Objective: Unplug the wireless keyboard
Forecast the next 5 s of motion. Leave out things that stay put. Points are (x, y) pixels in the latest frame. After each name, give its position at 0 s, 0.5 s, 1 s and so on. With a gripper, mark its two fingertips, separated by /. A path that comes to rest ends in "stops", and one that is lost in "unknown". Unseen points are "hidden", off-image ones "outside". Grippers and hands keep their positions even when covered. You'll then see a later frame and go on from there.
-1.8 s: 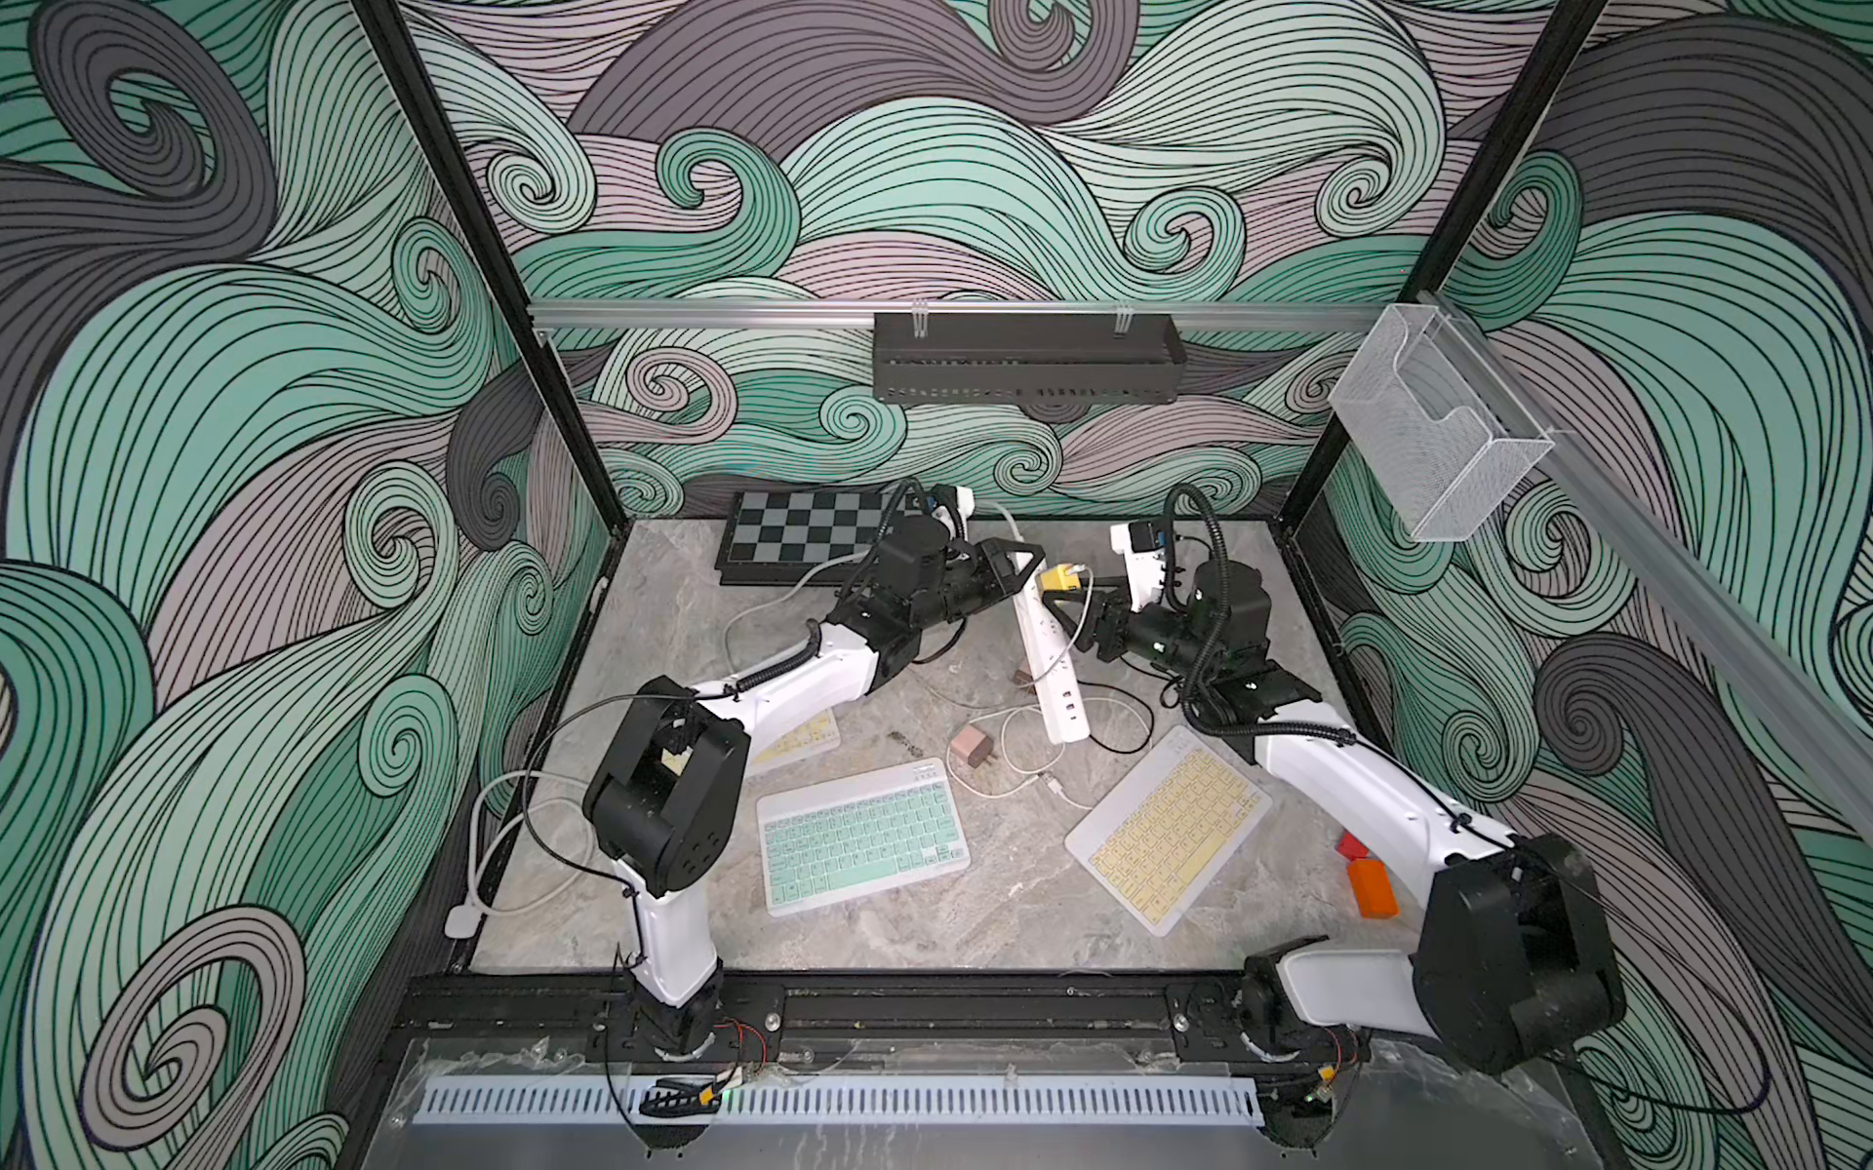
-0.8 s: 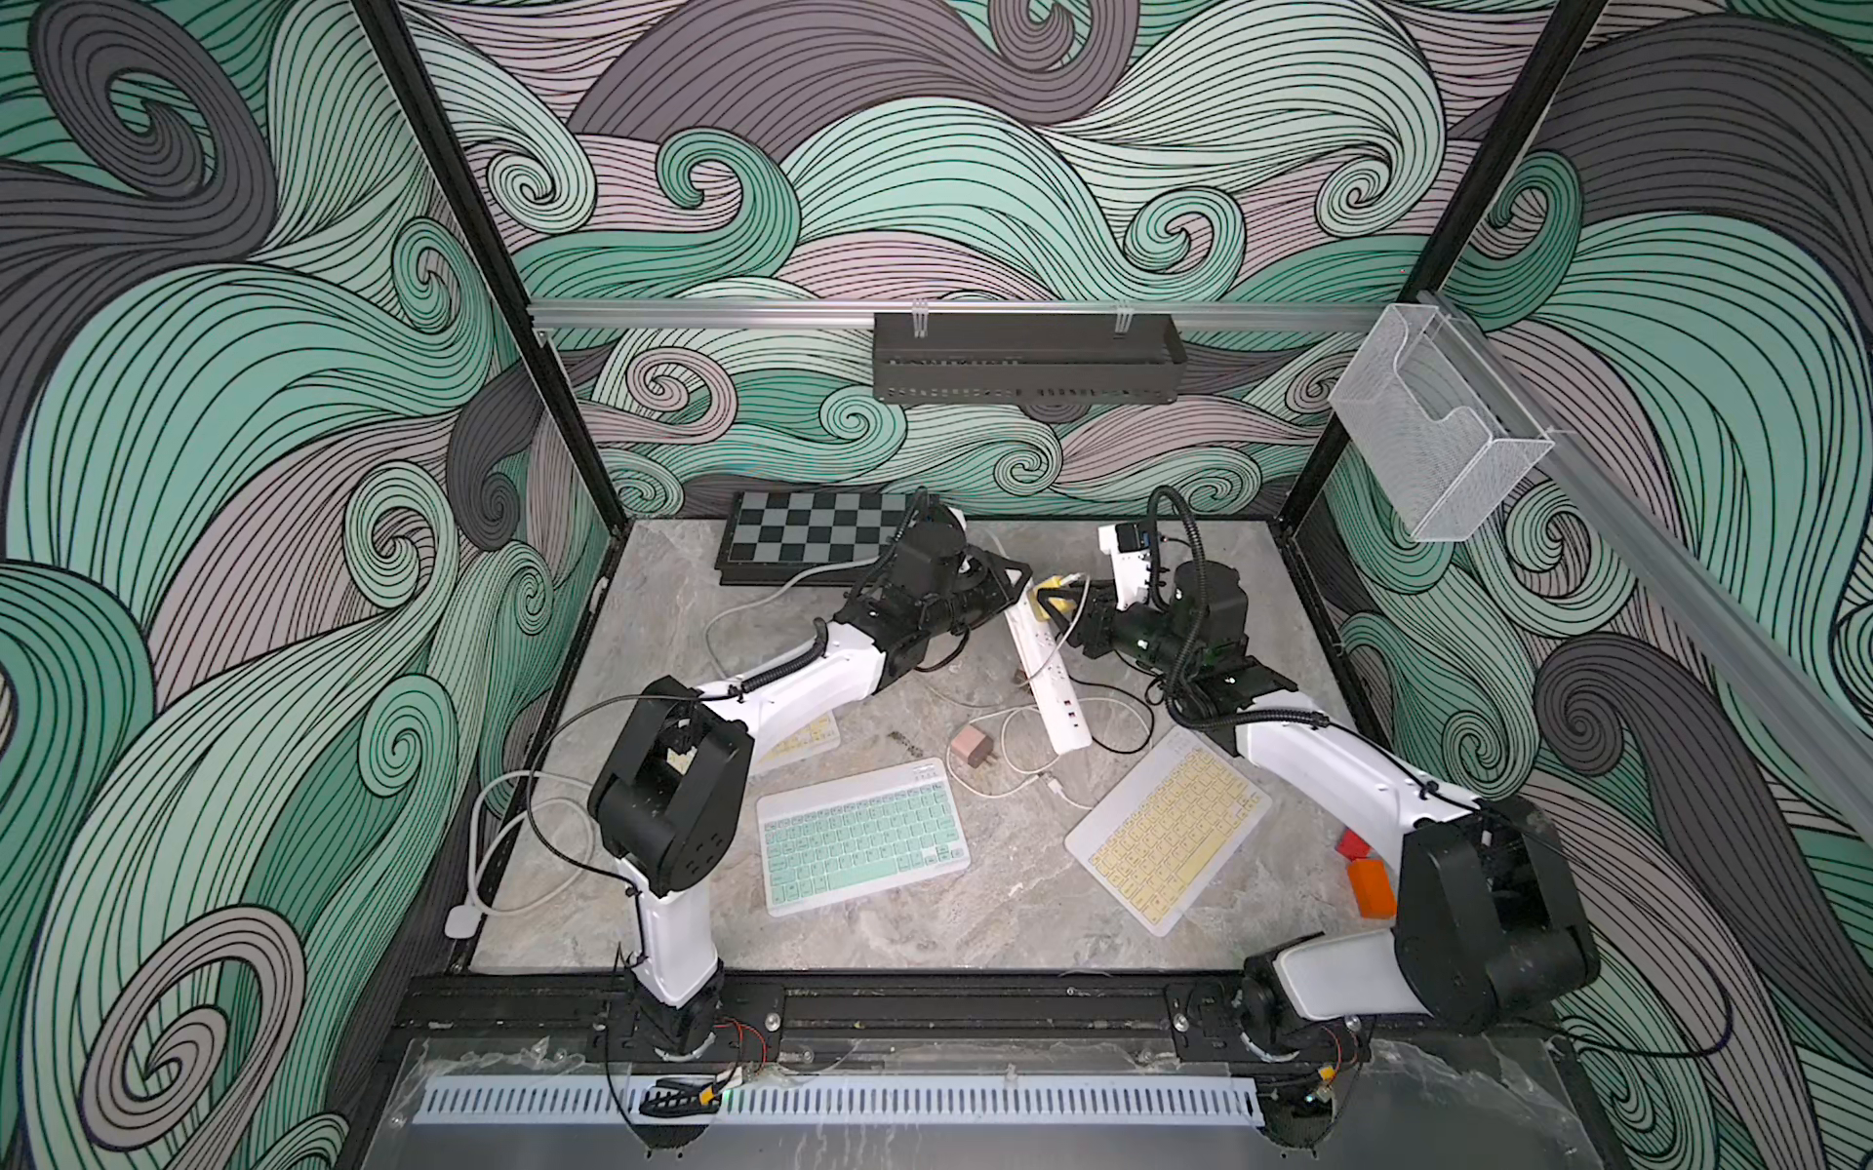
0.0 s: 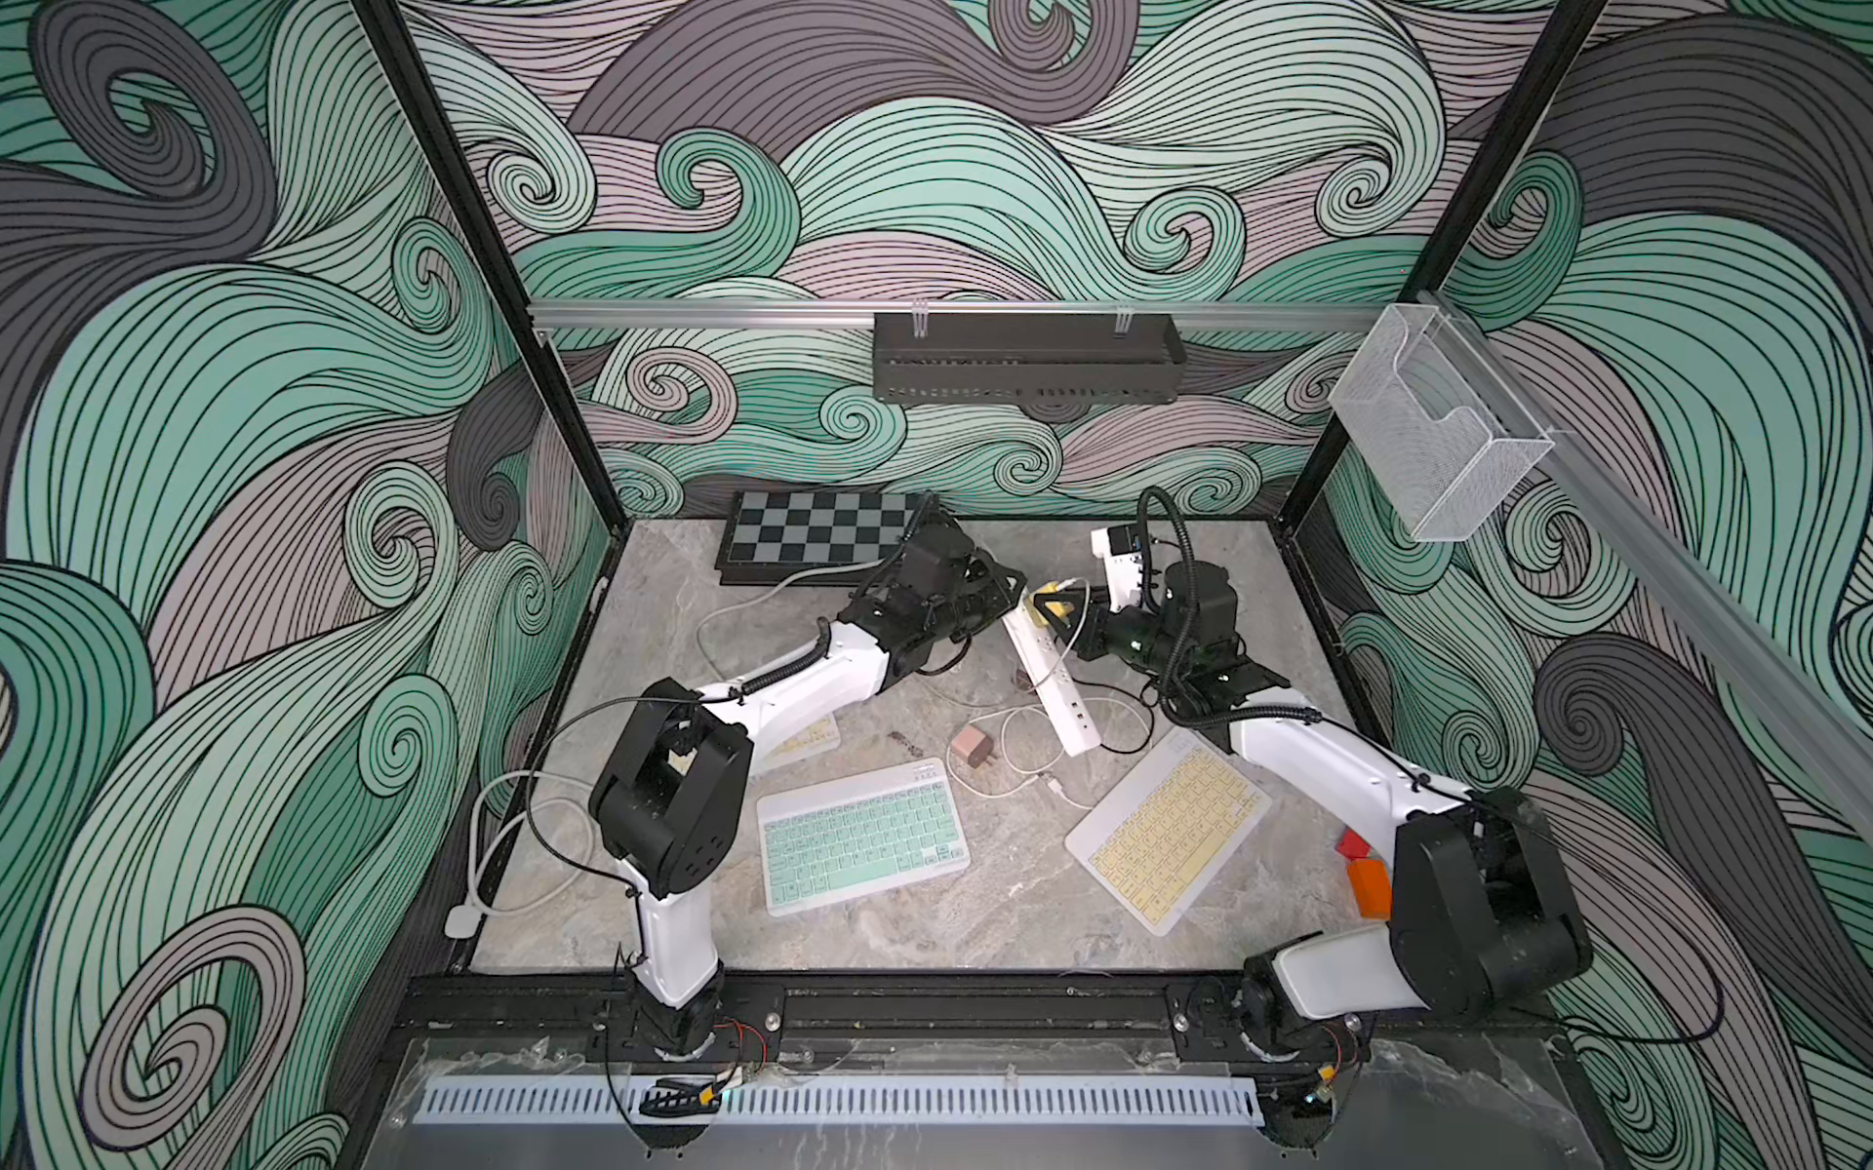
white power strip: (1048, 673) (1049, 673) (1050, 673) (1045, 672) (1036, 671) (1008, 666) (975, 649) (977, 620) (928, 607) (917, 612) (910, 610)
yellow USB charger: (1051, 605) (1049, 605) (1046, 605) (1045, 603) (1045, 599) (1061, 589) (1068, 582) (1024, 597) (1067, 600) (1110, 603) (1120, 609)
robot's left gripper: (1006, 588)/(1019, 578) (1004, 588)/(1017, 578) (999, 597)/(1010, 585) (999, 582)/(1012, 573) (990, 587)/(1004, 578) (926, 594)/(937, 582) (921, 586)/(933, 575) (914, 559)/(924, 546) (853, 556)/(862, 542) (857, 571)/(865, 559) (840, 568)/(846, 555)
robot's right gripper: (1038, 598)/(1051, 595) (1040, 595)/(1053, 593) (1039, 599)/(1051, 597) (1039, 589)/(1051, 587) (1035, 595)/(1046, 593) (1078, 566)/(1090, 567) (1075, 567)/(1087, 568) (1011, 584)/(1021, 580) (1051, 594)/(1064, 591) (1095, 593)/(1109, 595) (1118, 599)/(1133, 603)

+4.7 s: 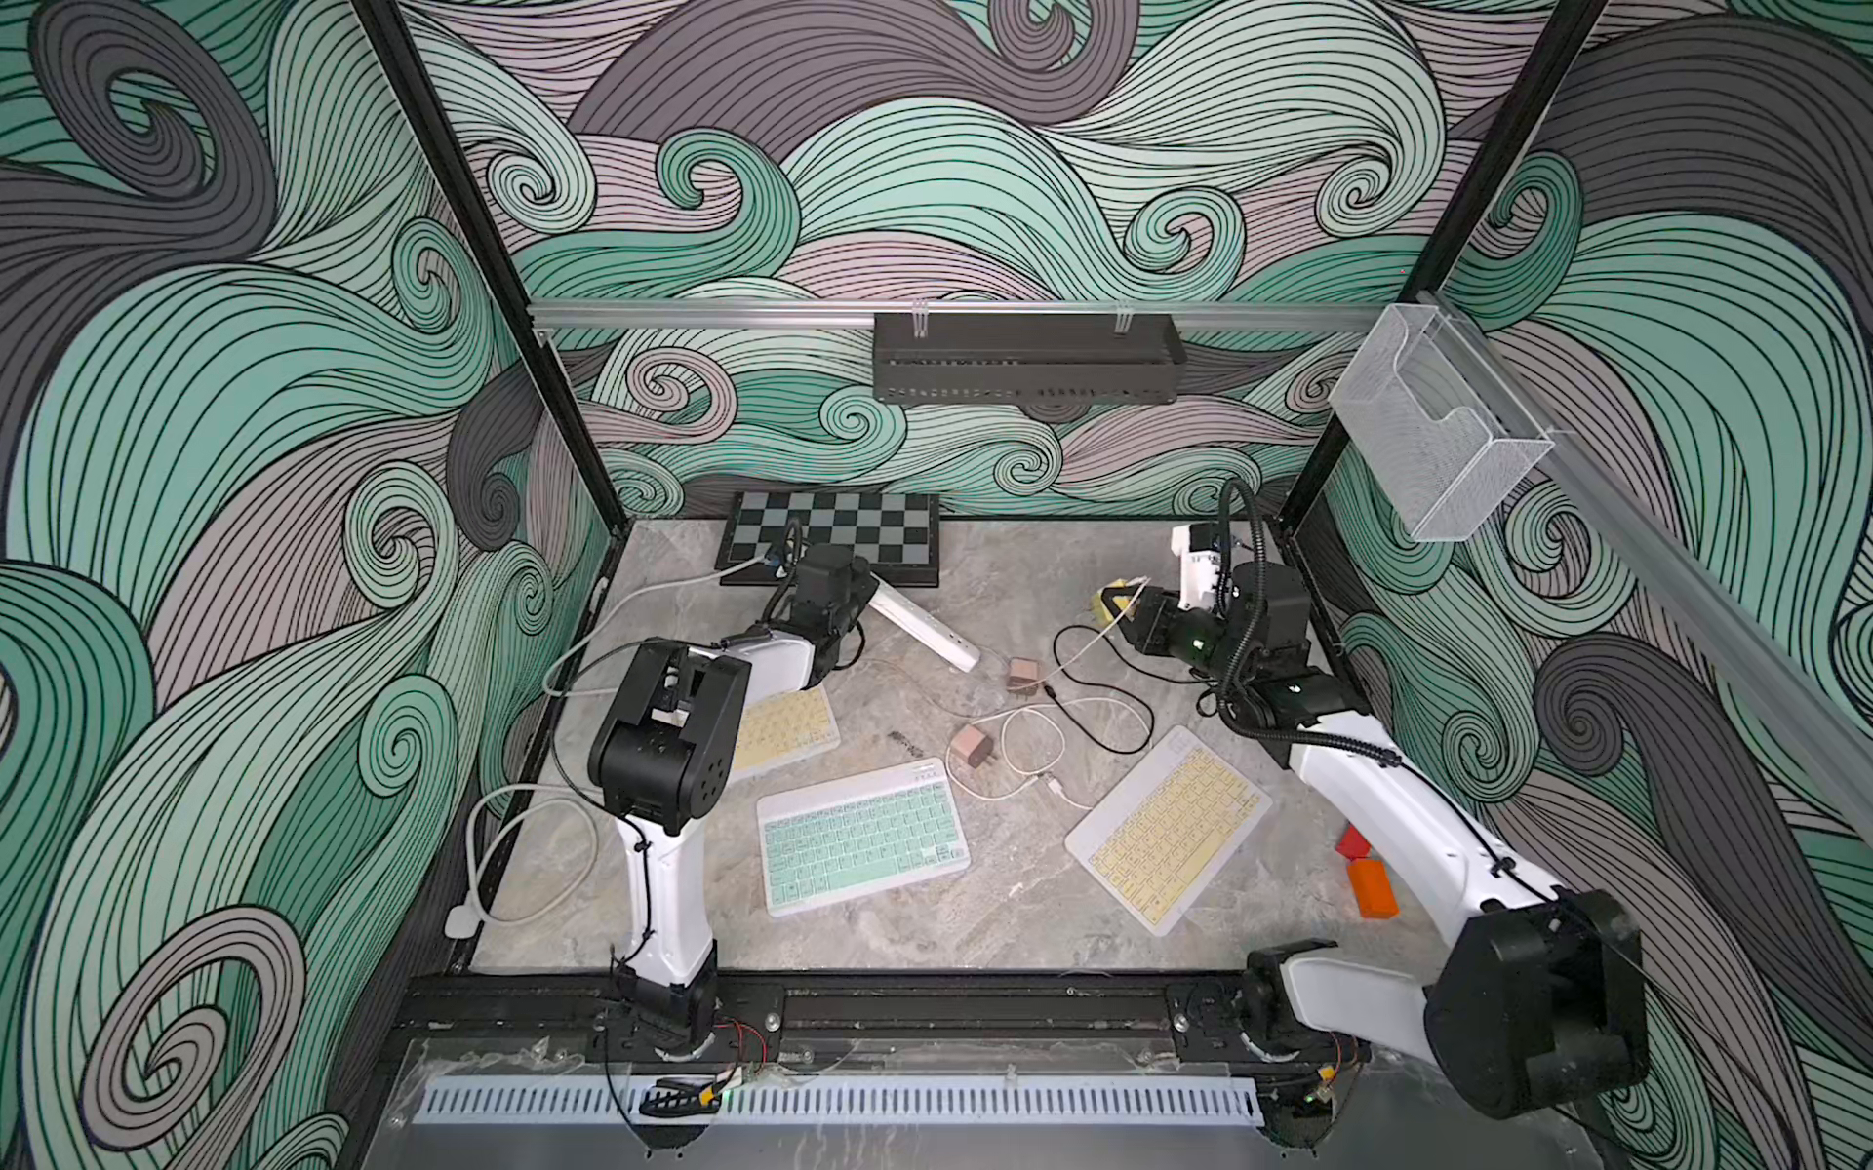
white power strip: (916, 620) (907, 604) (890, 591) (901, 601) (913, 611) (916, 614) (919, 620) (920, 629) stops
robot's left gripper: (852, 578)/(860, 565) (840, 565)/(845, 552) (816, 570)/(820, 556) (826, 572)/(829, 558) (853, 593)/(857, 579) (853, 590)/(861, 565) (853, 595)/(863, 566) (847, 614)/(860, 574) (855, 628)/(869, 586) (905, 625)/(924, 585) (919, 639)/(941, 601)

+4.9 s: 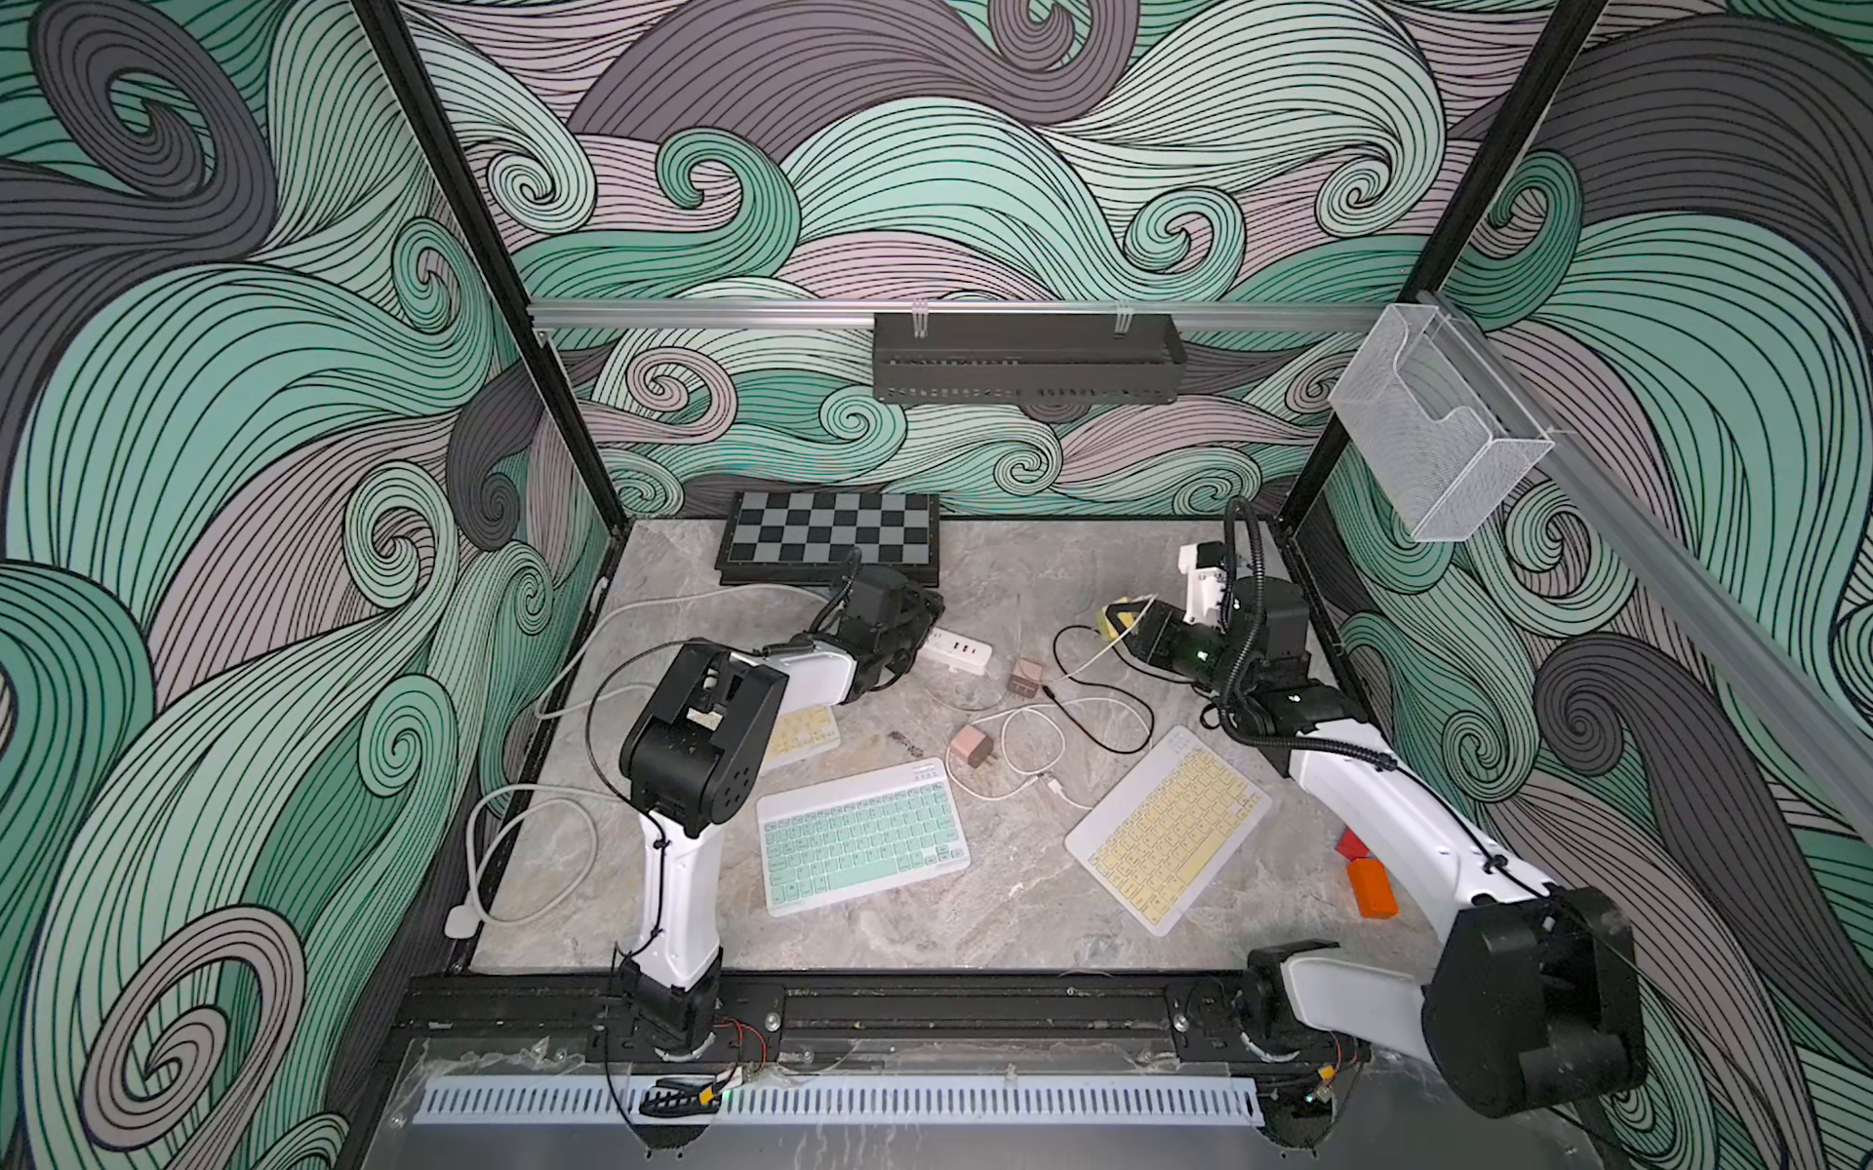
yellow USB charger: (1121, 617) (1111, 620) (1083, 619) (1053, 612) (1047, 600) (1046, 591) (1042, 622) (1031, 703) (1032, 733) stops
thin white USB cable: (1016, 664) (1014, 665) (1010, 668) (1007, 667) (1008, 662) (1010, 658) (999, 667) (977, 691) stops
robot's left gripper: (919, 637)/(940, 599) (930, 639)/(953, 602) (926, 622)/(952, 591) (967, 577)/(989, 578) (1031, 626)/(1044, 632) (1047, 609)/(1055, 615) (1007, 615)/(1028, 620) (926, 669)/(959, 672) (926, 679)/(960, 680) (974, 731)/(1004, 742) (1020, 769)/(1062, 791)
robot's right gripper: (1110, 610)/(1124, 615) (1105, 611)/(1118, 616) (1080, 607)/(1091, 607) (1048, 605)/(1054, 597) (1045, 596)/(1050, 591) (1045, 580)/(1047, 577) (1043, 601)/(1049, 602) (1019, 697)/(1030, 701) (1025, 726)/(1054, 735) (1042, 733)/(1077, 743) (1091, 702)/(1123, 719)

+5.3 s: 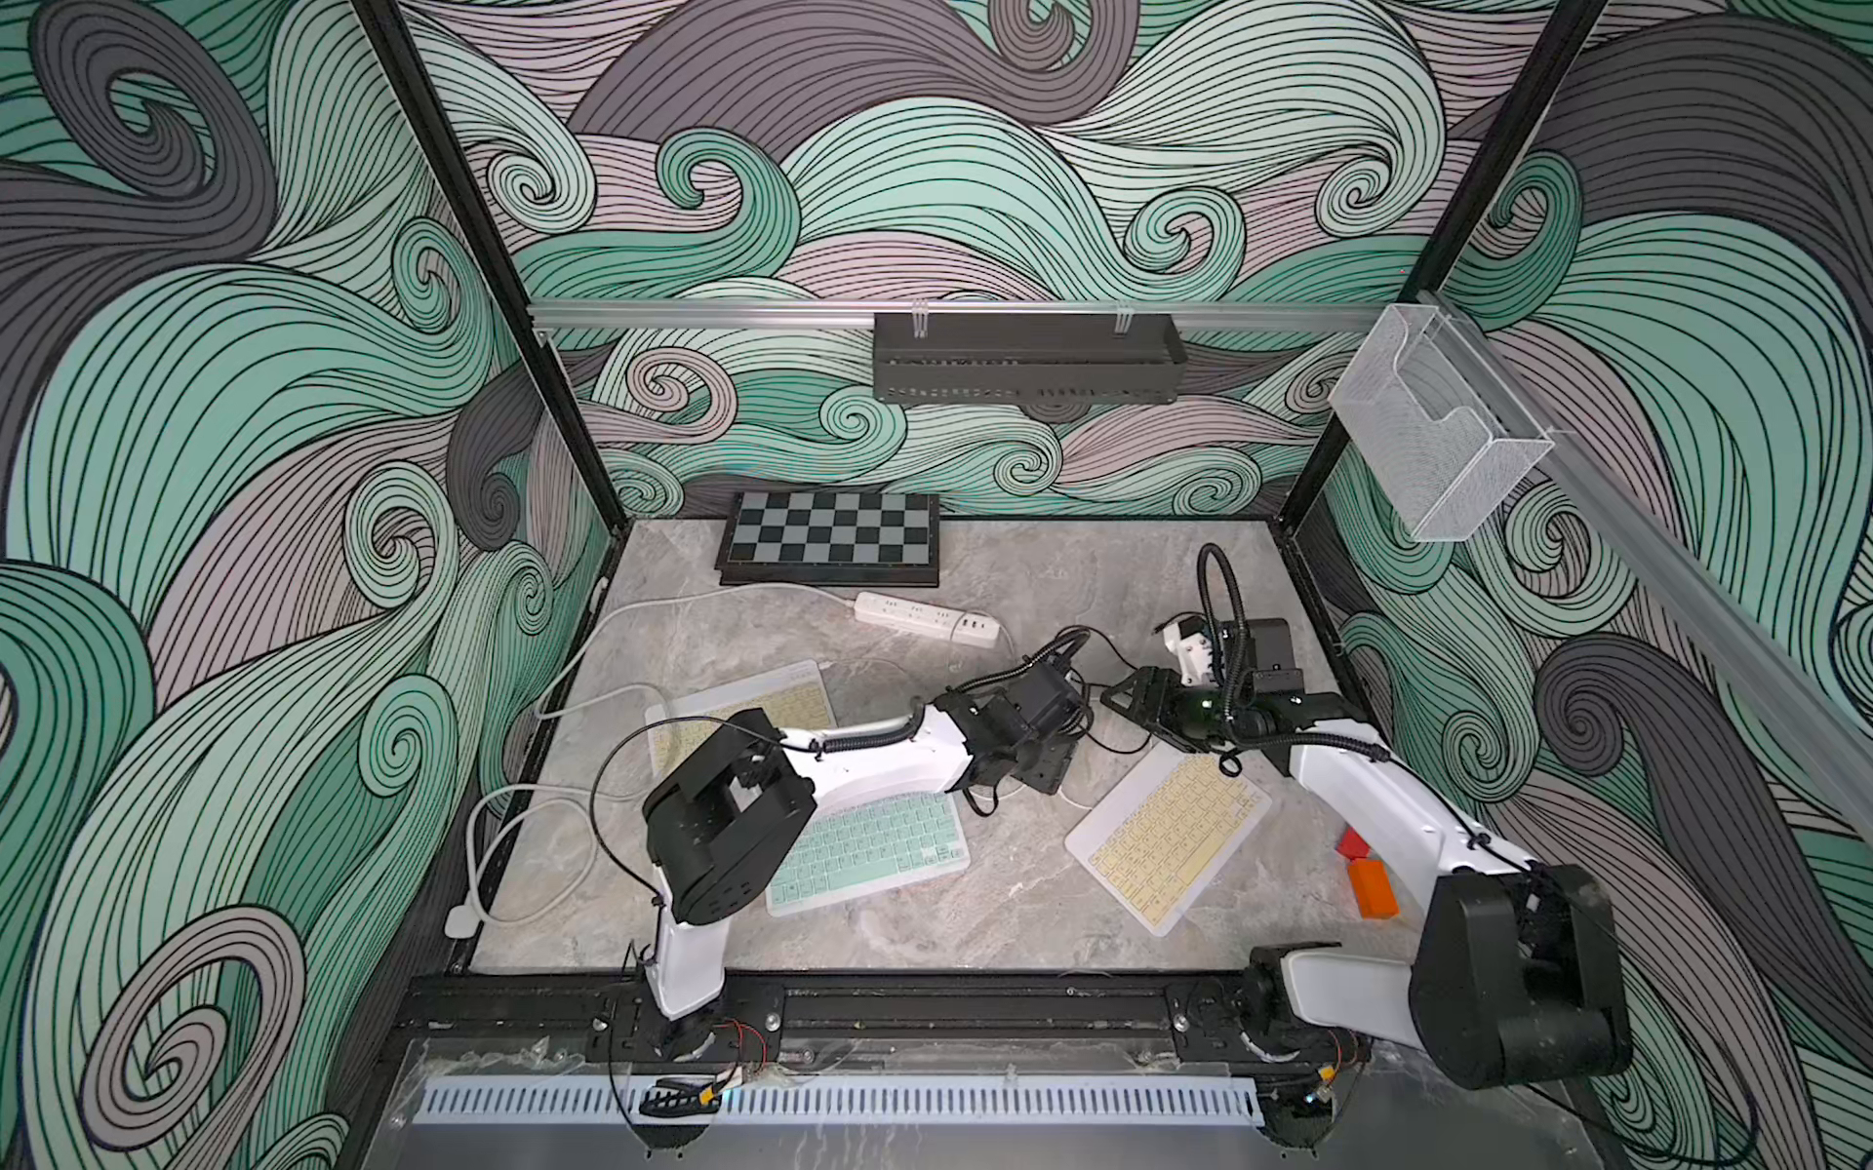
thin white USB cable: (978, 699) (978, 699) (978, 699) (972, 679) (973, 640) (974, 602) (975, 578) stops
robot's left gripper: (1014, 734)/(1061, 758) (997, 730)/(1044, 752) (1014, 728)/(1040, 738) (1016, 666)/(1034, 672) (999, 570)/(1009, 568) (1008, 566)/(1014, 564) (1015, 565)/(1021, 562) (1019, 560)/(1025, 557) (1026, 561)/(1032, 558) (1026, 560)/(1032, 557) (1018, 576)/(1025, 575)
robot's right gripper: (1102, 698)/(1132, 717) (1104, 694)/(1132, 713) (1102, 691)/(1129, 710) (1097, 676)/(1121, 695) (1092, 615)/(1110, 635) (1082, 536)/(1087, 544) (1061, 523)/(1065, 527) (1051, 529)/(1054, 535) stops

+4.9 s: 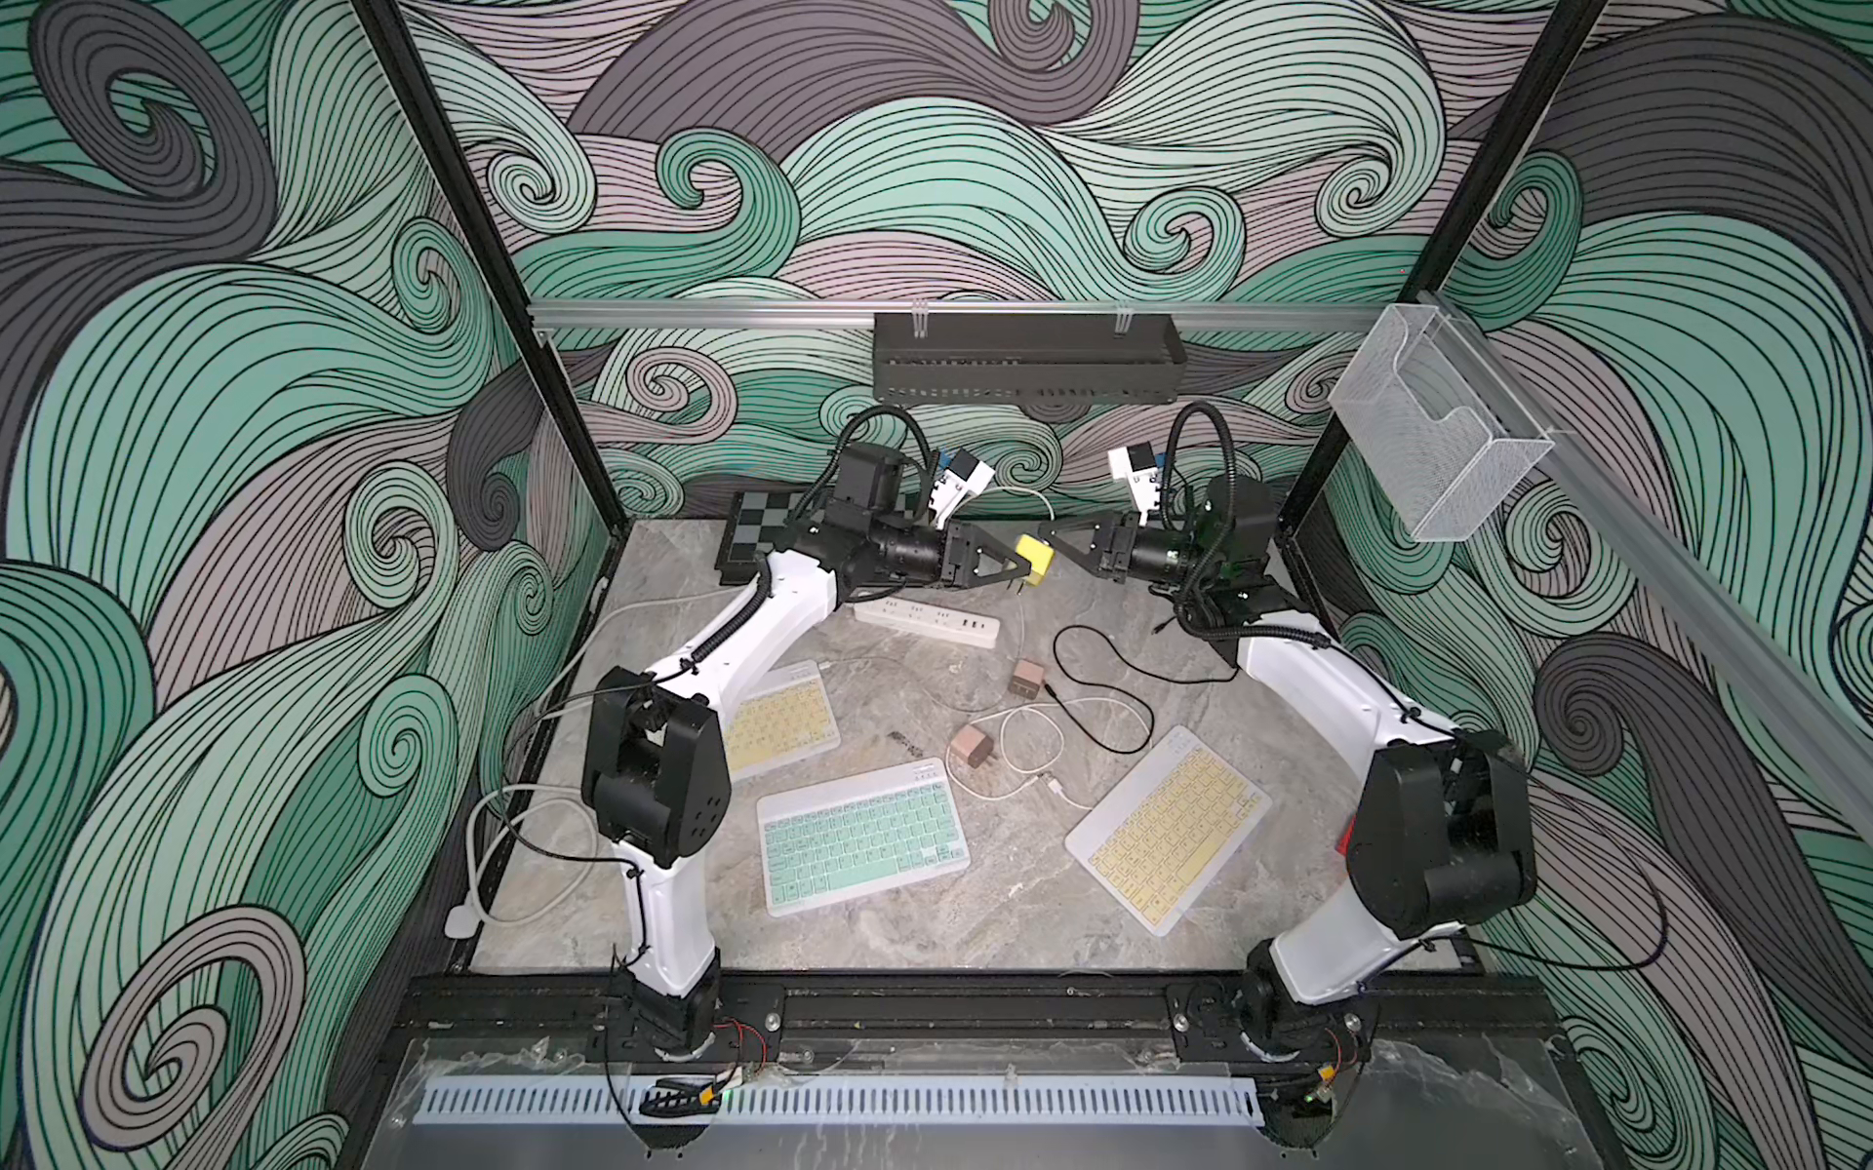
yellow USB charger: (1033, 556) (1018, 600) (972, 602) (944, 612) (927, 618) (923, 619) (928, 628) (940, 645) (952, 662) stops
thin white USB cable: (978, 579) (989, 547) (983, 564) (978, 582) (964, 611) (948, 655) (939, 680) stops
robot's left gripper: (1020, 573)/(1027, 571) (1005, 615)/(1013, 612) (965, 619)/(973, 615) (933, 632)/(942, 628) (917, 634)/(926, 629) (914, 631)/(924, 625) (926, 644)/(938, 640) (957, 666)/(970, 663) (943, 669)/(969, 664) (909, 626)/(940, 627) (800, 682)/(832, 687)
robot's right gripper: (1043, 527)/(1044, 529) (1084, 496)/(1086, 498) (1089, 516)/(1091, 517) (1071, 591)/(1074, 593) (1041, 603)/(1053, 609) (1052, 597)/(1075, 610) (1070, 584)/(1094, 598) stops

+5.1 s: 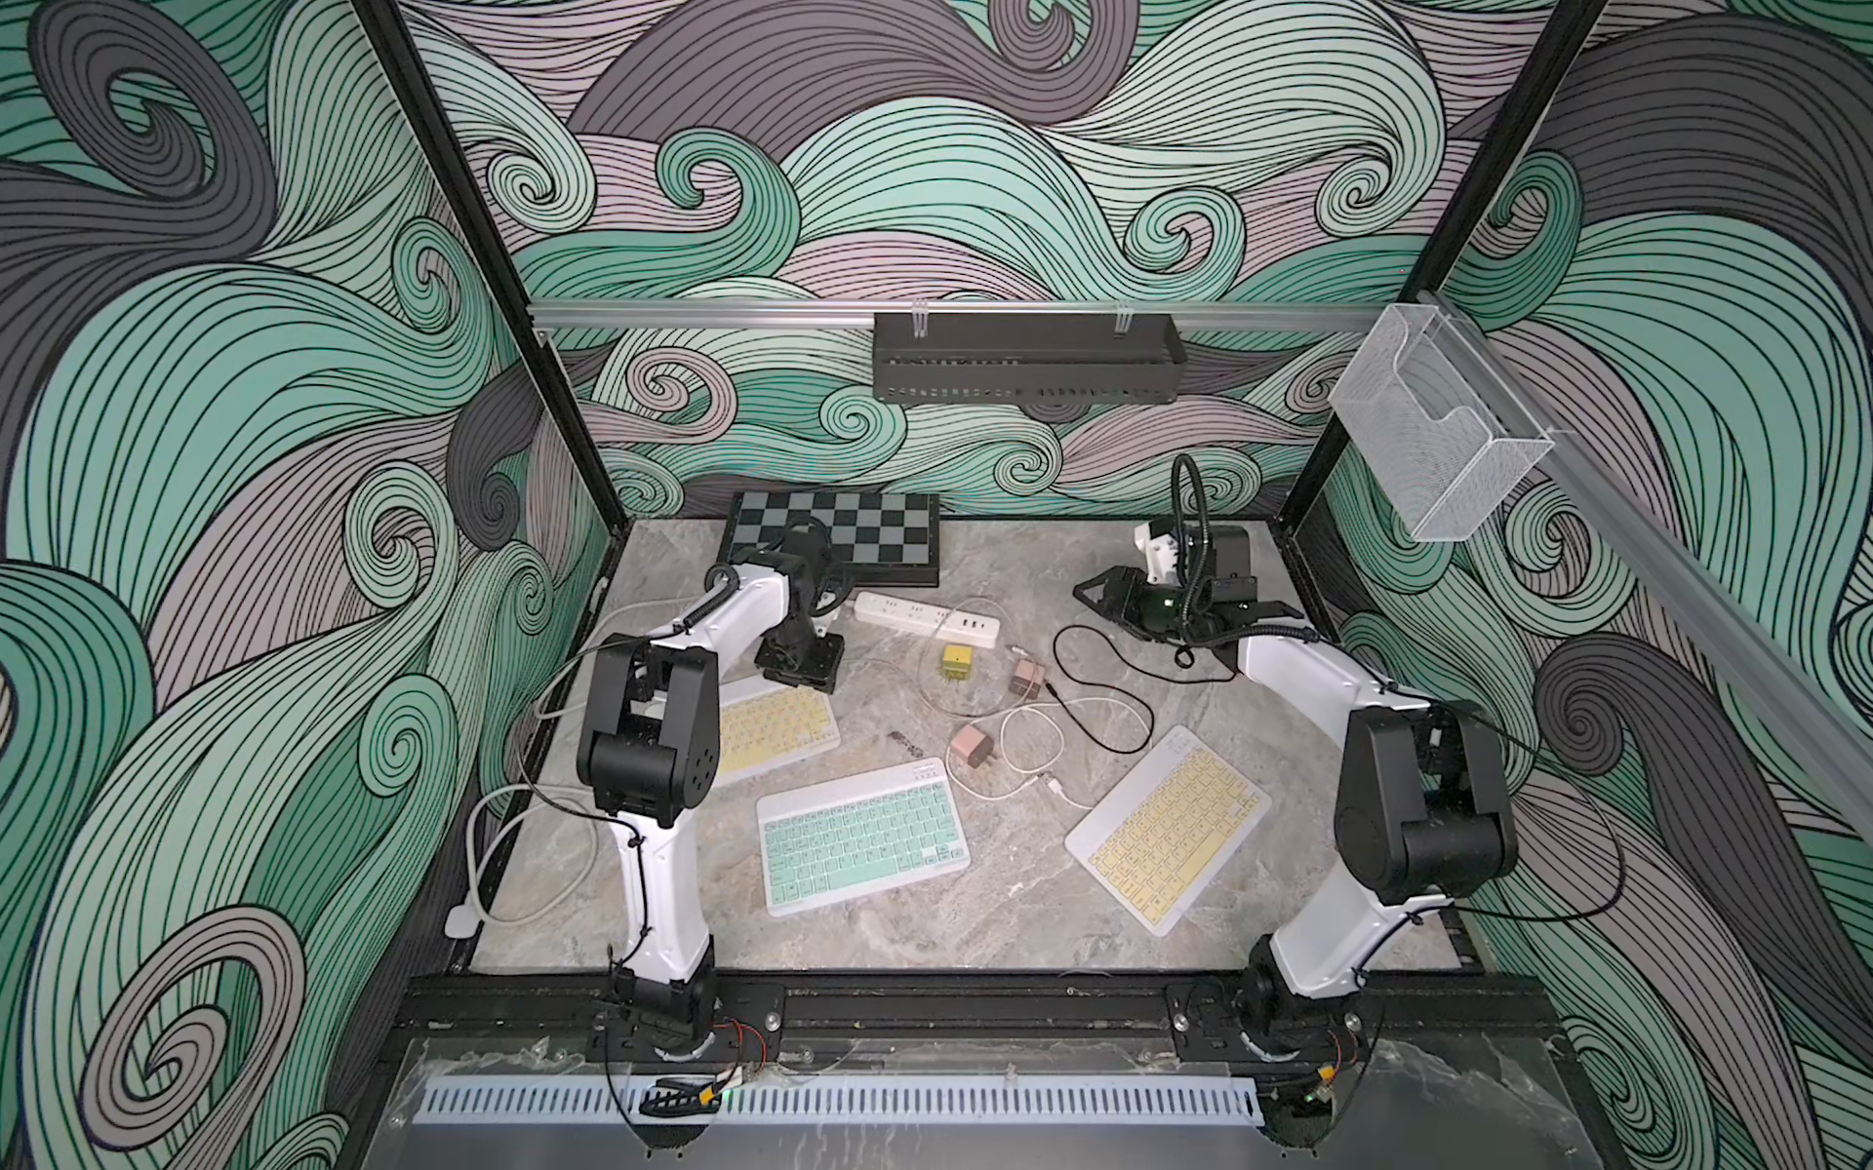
robot's left gripper: (802, 684)/(833, 691) (809, 649)/(833, 662) (860, 667)/(881, 686) (884, 665)/(902, 692) (893, 653)/(909, 683) (900, 664)/(914, 693) (903, 660)/(923, 685) (903, 703)/(931, 686) (905, 690)/(923, 661) (902, 694)/(916, 664) (914, 671)/(914, 669)

